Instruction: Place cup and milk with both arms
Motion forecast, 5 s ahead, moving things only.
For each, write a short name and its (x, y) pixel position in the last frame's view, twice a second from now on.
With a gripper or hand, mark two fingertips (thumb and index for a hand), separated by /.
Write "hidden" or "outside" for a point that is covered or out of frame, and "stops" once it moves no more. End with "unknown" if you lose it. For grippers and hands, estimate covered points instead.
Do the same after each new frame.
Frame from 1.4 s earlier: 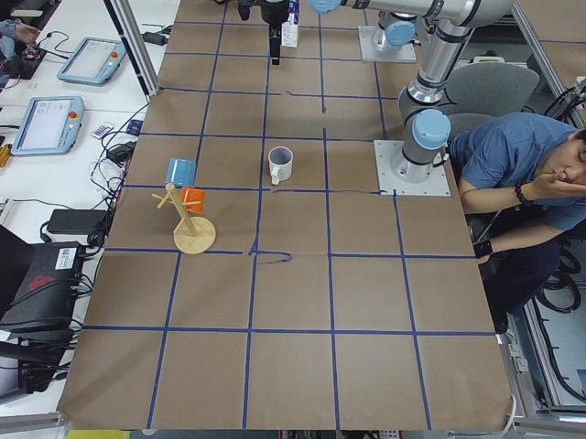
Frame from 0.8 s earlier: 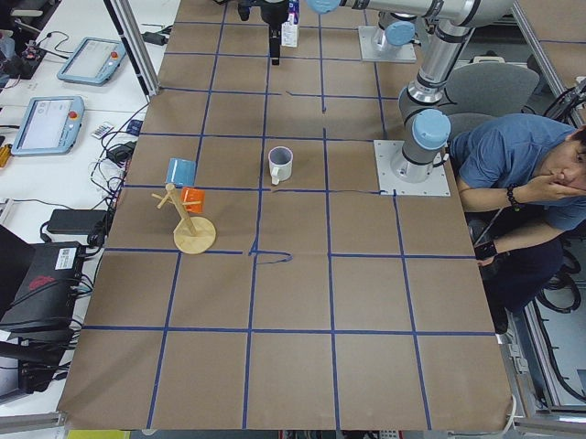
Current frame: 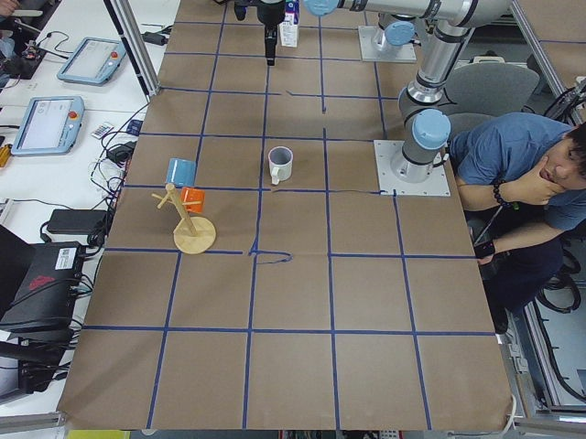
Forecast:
white mug: (280, 165) (280, 165) (280, 165) (280, 165) (279, 164) (274, 160) (269, 157) (276, 135) (286, 109) (296, 83) (297, 83)
left gripper: (271, 66)/(271, 62) (273, 99)/(273, 95) (276, 132)/(276, 127) (278, 150)/(278, 144) (279, 157)/(279, 150) (274, 152)/(274, 147) (269, 148)/(269, 144) (276, 126)/(276, 123) (286, 100)/(286, 97) (296, 74)/(296, 71) (295, 72)/(295, 69)
human hand on the right: (547, 157)/(566, 189) (543, 162)/(563, 189) (540, 166)/(560, 188) (539, 163)/(559, 187) (539, 160)/(559, 187) (539, 160)/(556, 187) (539, 160)/(554, 186) (539, 162)/(552, 185) (538, 165)/(550, 184) stops

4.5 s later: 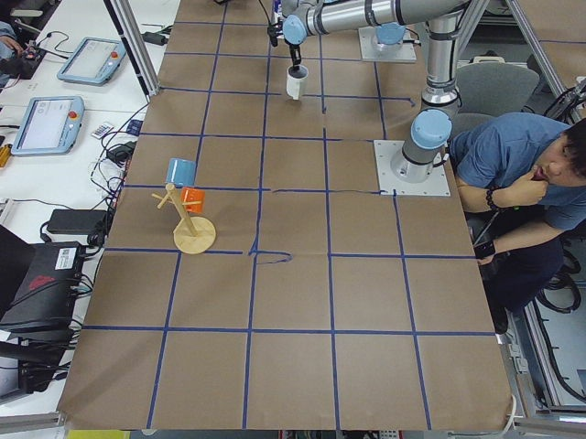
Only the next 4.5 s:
blue and white milk carton: (286, 20) (286, 24) (286, 28) (288, 36) (291, 44) (294, 52) (294, 55) stops
left gripper: (297, 73)/(297, 70) (295, 72)/(295, 69) (294, 72)/(294, 67) (289, 69)/(289, 65) (283, 67)/(283, 63) (277, 65)/(277, 61) stops
right gripper: (285, 3)/(285, 0) (285, 6)/(285, 3) (285, 10)/(285, 7) (287, 17)/(287, 14) (291, 26)/(291, 22) (294, 33)/(294, 30) (292, 36)/(292, 31) (290, 37)/(290, 32) outside outside

